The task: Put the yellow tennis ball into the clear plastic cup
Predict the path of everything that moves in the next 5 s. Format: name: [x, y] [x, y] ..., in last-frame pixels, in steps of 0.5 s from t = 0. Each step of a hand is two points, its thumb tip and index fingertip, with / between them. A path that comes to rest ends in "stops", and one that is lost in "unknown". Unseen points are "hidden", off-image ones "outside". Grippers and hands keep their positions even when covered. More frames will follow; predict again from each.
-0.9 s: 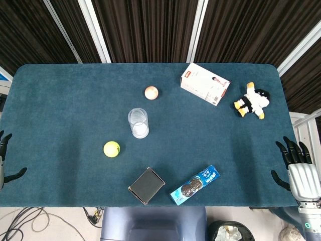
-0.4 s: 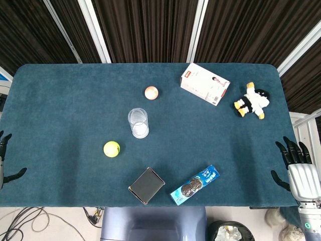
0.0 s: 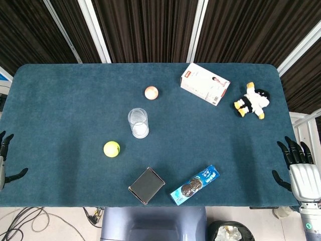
yellow tennis ball: [112, 149] [112, 149] [112, 149] [112, 149] [112, 149] [112, 148] [111, 146] [107, 130] [129, 115] [139, 113] [138, 121]
left robot hand: [28, 169]/[14, 135] [48, 163]/[42, 129] [89, 161]/[91, 128] [108, 159]/[114, 127] [113, 159]/[120, 133] [114, 157]/[119, 138] [113, 156]/[117, 139] [111, 139]/[114, 122] [133, 125]/[137, 106] [143, 123]/[147, 105] [140, 129]/[148, 104]
right robot hand: [273, 171]/[277, 142] [273, 170]/[278, 141] [275, 170]/[281, 141] [278, 169]/[284, 140] [279, 169]/[286, 140] [280, 169]/[287, 140] [281, 169]/[288, 140] [280, 169]/[287, 140] [282, 169]/[290, 140] [285, 168]/[294, 139] [284, 168]/[293, 139]

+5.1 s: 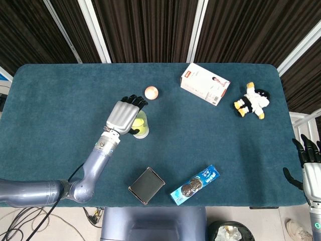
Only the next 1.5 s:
left robot hand: [139, 131]/[147, 103] [128, 128]/[135, 97] [80, 143]/[82, 111] [41, 169]/[42, 138]

